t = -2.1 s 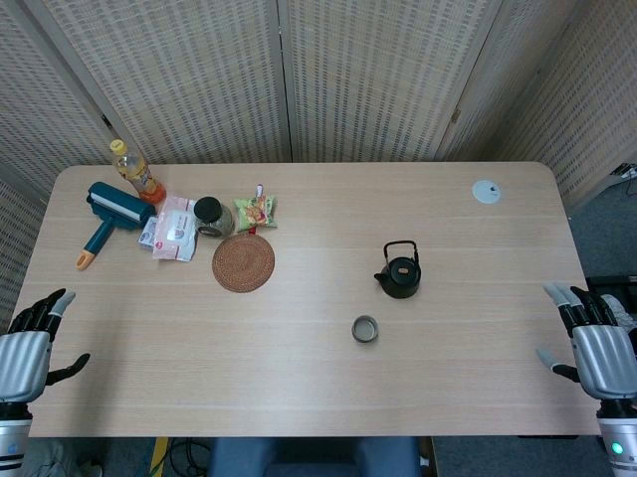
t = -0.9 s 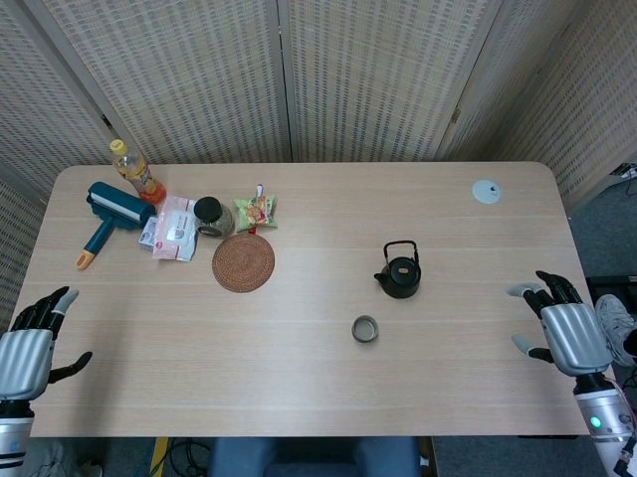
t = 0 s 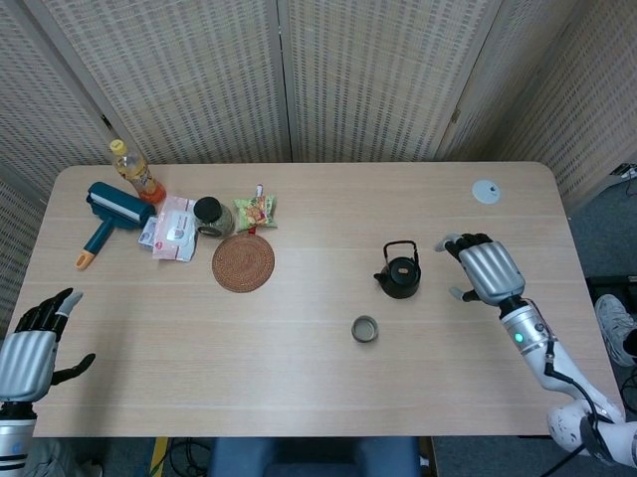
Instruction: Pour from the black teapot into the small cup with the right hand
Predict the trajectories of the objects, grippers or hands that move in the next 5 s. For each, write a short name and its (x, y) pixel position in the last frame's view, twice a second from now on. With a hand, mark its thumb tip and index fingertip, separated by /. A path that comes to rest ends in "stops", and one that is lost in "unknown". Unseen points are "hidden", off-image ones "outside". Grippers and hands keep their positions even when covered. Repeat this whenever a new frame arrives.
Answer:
left robot hand: (95, 355)/(83, 292) (96, 357)/(84, 295) (93, 358)/(81, 297) (94, 359)/(83, 297) (96, 359)/(85, 298) (97, 359)/(85, 298) (95, 360)/(84, 300) (89, 363)/(75, 301) (85, 364)/(70, 303) (81, 366)/(66, 305) (78, 367)/(62, 306)
right robot hand: (450, 289)/(435, 249) (429, 275)/(412, 238) (407, 256)/(392, 230) (401, 244)/(385, 229) (401, 244)/(387, 234) (402, 242)/(387, 234) (406, 264)/(389, 250) (419, 289)/(397, 265) (426, 302)/(401, 278) (423, 305)/(402, 282) (416, 306)/(398, 285)

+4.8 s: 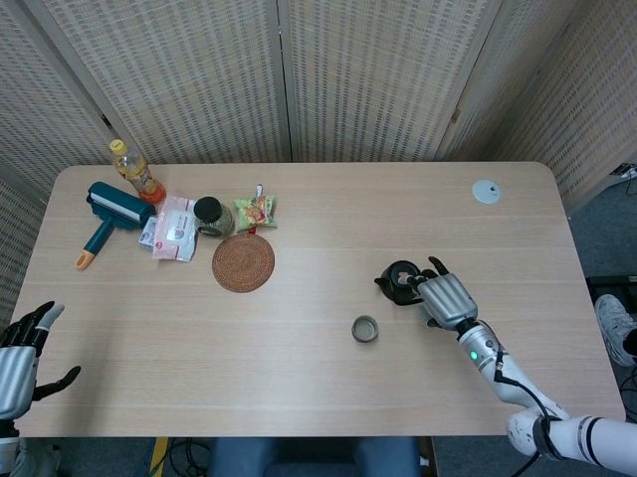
right robot hand: (419, 306)/(399, 281) (412, 306)/(396, 291) (411, 309)/(398, 295) (412, 315)/(401, 297) (410, 315)/(402, 299) (407, 313)/(401, 299) (408, 311)/(403, 299) (411, 312)/(405, 301) (414, 316)/(405, 301) (416, 334)/(403, 301) (401, 332)/(409, 314)

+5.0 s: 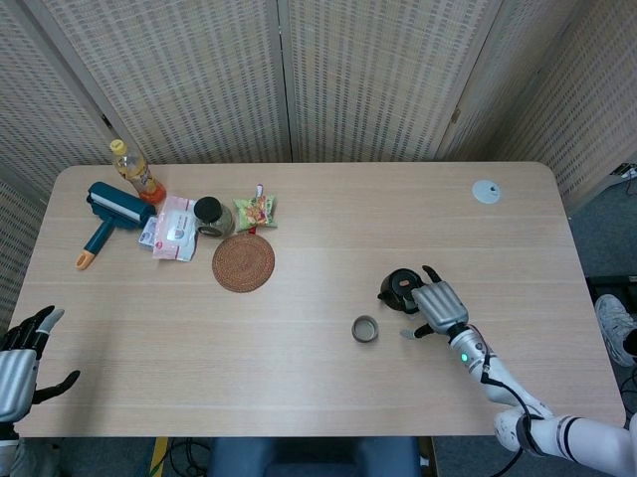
black teapot: (403, 291) (405, 296) (409, 300) (407, 300) (405, 300) (399, 296) (387, 294) (387, 298) (386, 296) (384, 294) (382, 292)
right robot hand: (401, 332)/(409, 314) (396, 329)/(410, 306) (393, 319)/(407, 301) (388, 309)/(403, 295) (383, 298)/(404, 285) (385, 278)/(399, 282) (372, 280)/(383, 284) (364, 288)/(375, 290) (358, 295)/(370, 295) (357, 300)/(368, 298) (356, 305)/(366, 300)

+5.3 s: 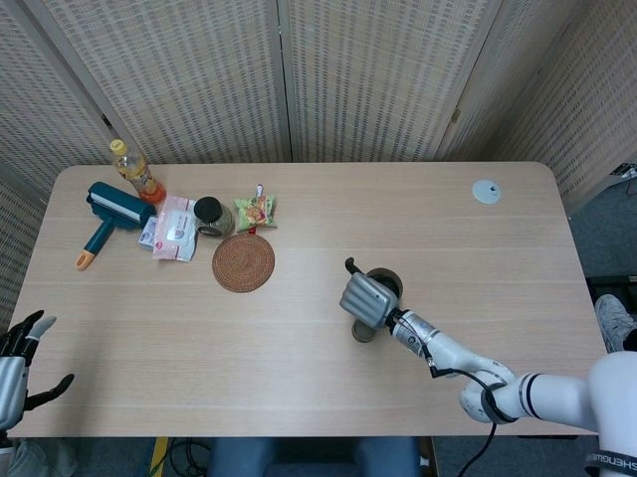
black teapot: (380, 291) (375, 291) (373, 291) (376, 295) (388, 297) (402, 295) (403, 289) (394, 286) (399, 286) stops
left robot hand: (73, 375)/(56, 318) (71, 375)/(53, 318) (71, 375)/(52, 318) (72, 374)/(55, 317) (77, 373)/(60, 316) (82, 373)/(67, 315) (83, 374)/(69, 317) (86, 374)/(72, 317) (85, 375)/(71, 318) (83, 372)/(69, 314) (91, 365)/(79, 307)
right robot hand: (354, 307)/(365, 301) (350, 309)/(361, 303) (349, 310)/(360, 304) (351, 306)/(363, 302) (360, 294)/(372, 294) (382, 278)/(393, 281) (386, 278)/(398, 277) (377, 290)/(395, 276) (375, 292)/(388, 272) (387, 290)/(384, 256) (453, 294)/(446, 257)

